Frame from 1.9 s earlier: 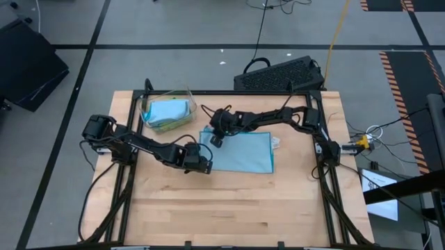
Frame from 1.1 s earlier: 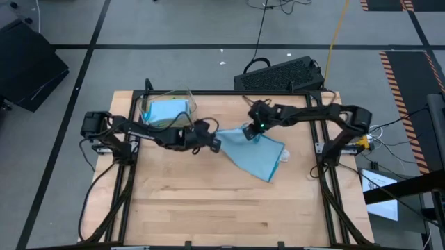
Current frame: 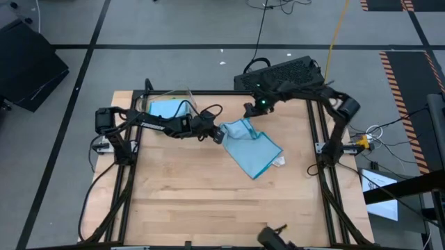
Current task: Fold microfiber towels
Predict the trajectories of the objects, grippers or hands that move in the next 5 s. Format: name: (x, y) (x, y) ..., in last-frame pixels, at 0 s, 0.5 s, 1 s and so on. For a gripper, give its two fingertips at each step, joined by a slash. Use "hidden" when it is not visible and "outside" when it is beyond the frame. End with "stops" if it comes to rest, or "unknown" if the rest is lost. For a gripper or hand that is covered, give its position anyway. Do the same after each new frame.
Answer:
blue microfiber towel: (251, 147) (251, 147) (251, 147) (252, 147) (255, 143) (260, 143) (262, 156) (258, 158) (252, 150) (249, 149) (249, 152)
robot's left gripper: (220, 128)/(220, 129) (220, 128)/(220, 128) (220, 128)/(220, 128) (221, 128)/(221, 128) (226, 123)/(226, 123) (238, 129)/(238, 129) (240, 153)/(240, 153) (240, 117)/(240, 117) (238, 111)/(238, 111) (235, 131)/(235, 131) (231, 143)/(231, 143)
robot's right gripper: (244, 117)/(251, 116) (244, 124)/(252, 122) (240, 126)/(246, 125) (242, 127)/(242, 127) (246, 115)/(246, 115) (263, 117)/(263, 117) (281, 147)/(281, 147) (255, 125)/(255, 125) (259, 119)/(259, 119) (259, 135)/(259, 135) (262, 151)/(262, 151)

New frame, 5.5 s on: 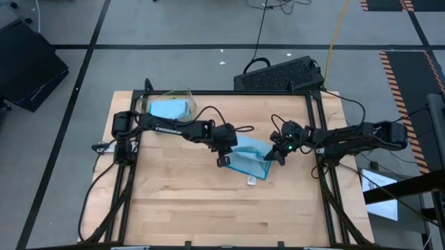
robot's left gripper: (232, 151)/(232, 151) (231, 150)/(231, 152) (231, 156)/(232, 161) (247, 142)/(250, 148) (241, 157)/(243, 163) (237, 164)/(238, 169) (239, 139)/(241, 144) (241, 130)/(241, 141) (240, 135)/(241, 143) (239, 143)/(239, 144) (238, 144)/(238, 145)
robot's right gripper: (263, 159)/(263, 159) (262, 163)/(262, 163) (263, 170)/(262, 166) (259, 159)/(260, 158) (259, 160)/(260, 159) (256, 174)/(257, 173) (258, 172)/(258, 172) (268, 163)/(270, 162) (272, 160)/(274, 160) (275, 147)/(279, 147) (270, 148)/(279, 149)

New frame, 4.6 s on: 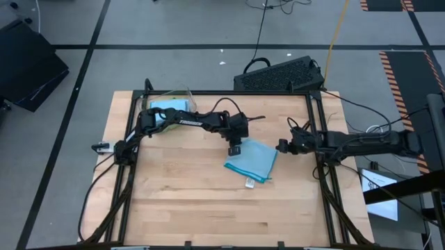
blue microfiber towel: (250, 159) (250, 159) (250, 159) (249, 155) (245, 151) (240, 157) (236, 159) (236, 154) (240, 145) (239, 144) (240, 159)
robot's left gripper: (238, 143)/(238, 144) (238, 144)/(238, 145) (238, 144)/(238, 145) (239, 135)/(240, 135) (231, 137)/(231, 137) (227, 146)/(227, 147) (226, 147)/(226, 148) (227, 163)/(226, 163) (233, 150)/(233, 150) (228, 140)/(228, 141) (227, 161)/(227, 162)
robot's right gripper: (275, 147)/(281, 148) (269, 149)/(277, 149) (270, 154)/(275, 154) (272, 148)/(272, 148) (266, 140)/(266, 140) (260, 150)/(261, 150) (256, 155)/(256, 155) (257, 163)/(257, 163) (263, 153)/(263, 152) (262, 142)/(262, 142) (267, 169)/(266, 169)

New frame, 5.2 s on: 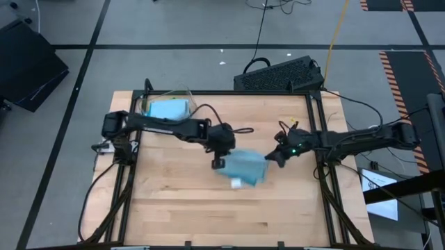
blue microfiber towel: (242, 166) (240, 162) (239, 158) (238, 159) (236, 160) (234, 162) (235, 162) (237, 163) (237, 164) (236, 164) (235, 160)
robot's left gripper: (230, 153)/(230, 153) (228, 149)/(228, 150) (222, 153)/(223, 155) (223, 152)/(225, 159) (228, 159)/(228, 160) (228, 157)/(228, 158) (228, 156)/(229, 157) (229, 162)/(230, 163) (233, 163)/(234, 165) stops
robot's right gripper: (264, 159)/(264, 159) (261, 151)/(261, 151) (257, 158)/(257, 157) (255, 161)/(257, 159) (250, 160)/(250, 159) (250, 164)/(250, 164) (261, 162)/(266, 164) (252, 163)/(262, 169) (246, 164)/(255, 168) (245, 162)/(250, 164) (247, 162)/(247, 162)

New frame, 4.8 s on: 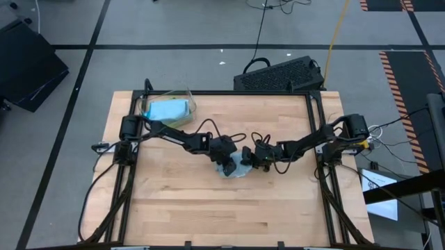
blue microfiber towel: (234, 164) (236, 153) (245, 117) (253, 84) (259, 71) (261, 70) (260, 70) (259, 69) (257, 68) (255, 65) (235, 61)
robot's left gripper: (235, 165)/(236, 166) (228, 147)/(229, 148) (228, 139)/(232, 141) (235, 114)/(239, 109) (238, 91)/(235, 76) (261, 77)/(255, 62) (265, 81)/(261, 65) (259, 74)/(255, 60) (257, 68)/(253, 56) (253, 58)/(253, 58) (243, 48)/(243, 48)
robot's right gripper: (247, 163)/(248, 163) (244, 150)/(244, 151) (246, 118)/(247, 119) (258, 80)/(257, 80) (265, 67)/(265, 68) (264, 67)/(263, 68) (268, 61)/(268, 61) (265, 64)/(265, 65) (263, 67)/(263, 68) (264, 65)/(263, 67) (275, 61)/(269, 71)

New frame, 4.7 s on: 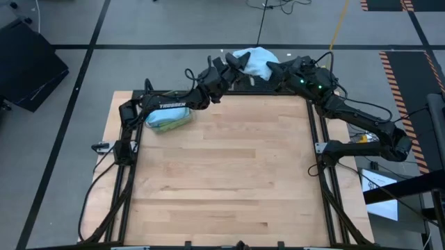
blue microfiber towel: (254, 62) (223, 60) (192, 76) (172, 97) (167, 104) (163, 108) (161, 110) (162, 110) (165, 111) (168, 111) (171, 112)
robot's left gripper: (250, 54)/(250, 54) (235, 45)/(235, 44) (192, 65)/(192, 65) (173, 88)/(173, 88) (157, 90)/(157, 88) (155, 102)/(161, 97) (160, 115)/(172, 112) (156, 101)/(158, 101) (169, 106)/(170, 106) (172, 104)/(172, 104) (159, 108)/(159, 108)
robot's right gripper: (267, 62)/(264, 67) (282, 59)/(275, 69) (283, 60)/(277, 70) (284, 62)/(278, 72) (285, 63)/(279, 72) (285, 60)/(279, 70) (285, 61)/(279, 70) stops

